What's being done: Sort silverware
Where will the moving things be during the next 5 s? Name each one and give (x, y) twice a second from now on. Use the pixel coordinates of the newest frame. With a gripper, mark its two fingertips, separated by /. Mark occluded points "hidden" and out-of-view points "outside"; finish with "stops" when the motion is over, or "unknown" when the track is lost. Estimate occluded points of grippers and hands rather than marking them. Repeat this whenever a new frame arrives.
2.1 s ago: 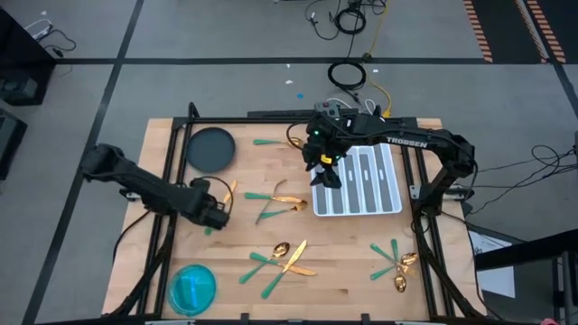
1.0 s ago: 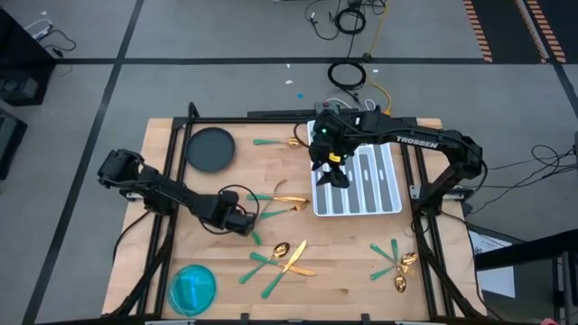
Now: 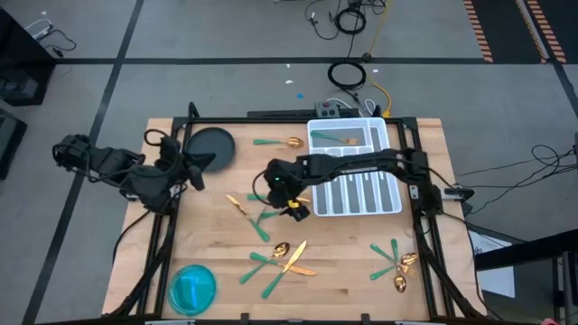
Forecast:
gold fork with green handle: (270, 200) (270, 200) (270, 200) (270, 199) (275, 187) (306, 155) (322, 141) (329, 139) (336, 137) stops
robot's left gripper: (215, 154)/(216, 154) (212, 155)/(213, 155) (211, 157)/(212, 157) (211, 157)/(211, 158) (208, 155)/(208, 155) (207, 154)/(207, 154) (204, 146)/(204, 147) (202, 144)/(203, 144) (199, 139)/(200, 140) stops
robot's right gripper: (278, 213)/(269, 199) (275, 210)/(267, 198) (271, 202)/(266, 194) (269, 195)/(269, 195) (262, 187)/(262, 187) (298, 150)/(298, 150) (335, 131)/(335, 131) (338, 132)/(338, 132) (341, 139)/(341, 139) (341, 141)/(341, 141) (341, 139)/(342, 135)

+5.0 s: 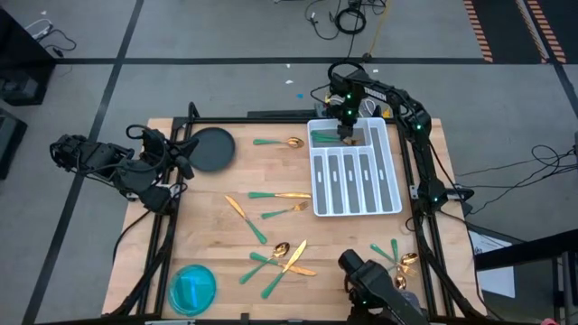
robot's left gripper: (199, 139)/(199, 139) (195, 134)/(195, 135) (197, 140)/(198, 140) (199, 143)/(199, 143) (201, 149)/(202, 150) stops
robot's right gripper: (341, 139)/(342, 135) (315, 111)/(315, 102) (294, 135)/(294, 125) (289, 197)/(285, 187) (292, 230)/(288, 219) (349, 247)/(351, 236) (380, 255)/(386, 246) (381, 259)/(389, 250) (383, 262)/(389, 253) (387, 260)/(387, 260) (383, 258)/(383, 258)

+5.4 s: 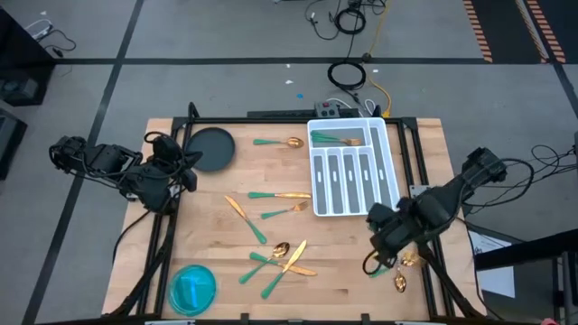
gold fork with green handle: (391, 248) (371, 219) (353, 181) (345, 143) (343, 119) (342, 114) (342, 119) (341, 126) (341, 129) (340, 131) (338, 134)
robot's right gripper: (385, 238)/(385, 238) (366, 215)/(366, 215) (341, 183)/(341, 183) (335, 140)/(335, 140) (336, 105)/(336, 105) (334, 110)/(334, 110) (334, 119)/(334, 119) (332, 127)/(332, 127) (331, 133)/(331, 133) stops

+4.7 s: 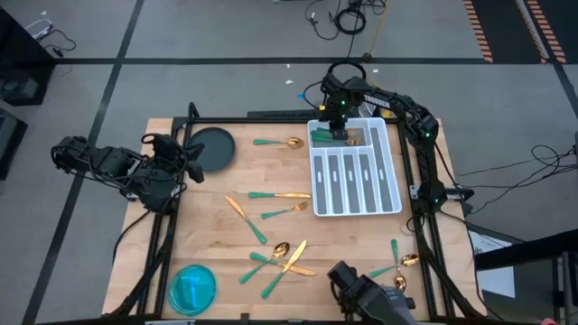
robot's left gripper: (204, 144)/(204, 144) (204, 144)/(204, 144) (204, 144)/(204, 144) (204, 144)/(204, 144) (203, 143)/(204, 143) (205, 145)/(206, 145) (206, 146)/(207, 147) (212, 136)/(213, 137) (250, 127)/(251, 128) (262, 123)/(263, 124) (270, 123)/(271, 127)
robot's right gripper: (330, 131)/(330, 131) (332, 137)/(332, 137) (332, 138)/(332, 136) (333, 138)/(333, 132) (327, 111)/(328, 104) (285, 103)/(286, 94) (287, 120)/(288, 112) (301, 127)/(301, 119) (315, 117)/(315, 108) (335, 124)/(336, 115) (348, 129)/(349, 120)

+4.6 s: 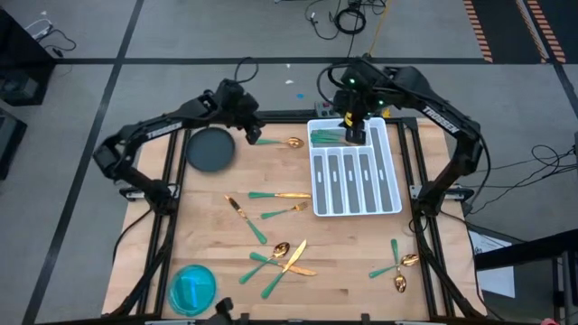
robot's left gripper: (264, 123)/(265, 125) (270, 124)/(271, 127) (276, 128)/(277, 131) (279, 133)/(279, 136) (280, 124)/(281, 127) (279, 119)/(281, 123) (284, 132)/(286, 138) (283, 131)/(285, 142) (284, 138)/(286, 149) (285, 143)/(285, 148) (285, 148)/(285, 149)
robot's right gripper: (339, 126)/(340, 117) (350, 131)/(351, 121) (352, 134)/(353, 124) (355, 136)/(356, 127) (355, 136)/(356, 127) (355, 136)/(355, 127) (358, 139)/(359, 129) (383, 135)/(384, 126) (387, 135)/(389, 125) stops

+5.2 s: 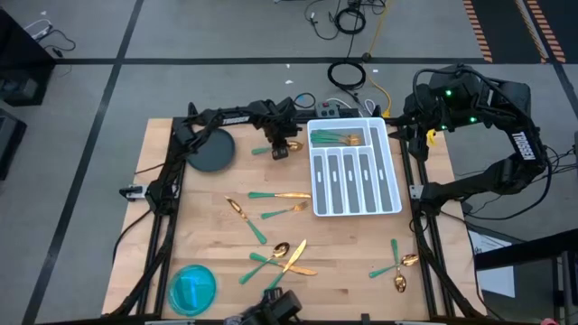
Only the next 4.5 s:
gold spoon with green handle: (278, 148) (277, 135) (281, 135) (282, 150) (282, 153) (283, 155) (288, 158) (304, 146) (378, 68) (400, 68)
robot's left gripper: (284, 147)/(284, 148) (283, 132)/(283, 132) (283, 137)/(283, 138) (286, 153)/(285, 153) (286, 155)/(286, 156) (287, 156)/(286, 157) (289, 152)/(289, 153) (285, 141)/(284, 153) (272, 120)/(274, 134) (271, 120)/(273, 134)
robot's right gripper: (387, 135)/(389, 125) (383, 134)/(385, 124) (353, 137)/(352, 126) (327, 148)/(324, 136) (308, 152)/(304, 140) (299, 151)/(297, 144) (299, 142)/(299, 142) (311, 137)/(311, 137) (400, 67)/(400, 67) (434, 82)/(434, 82)

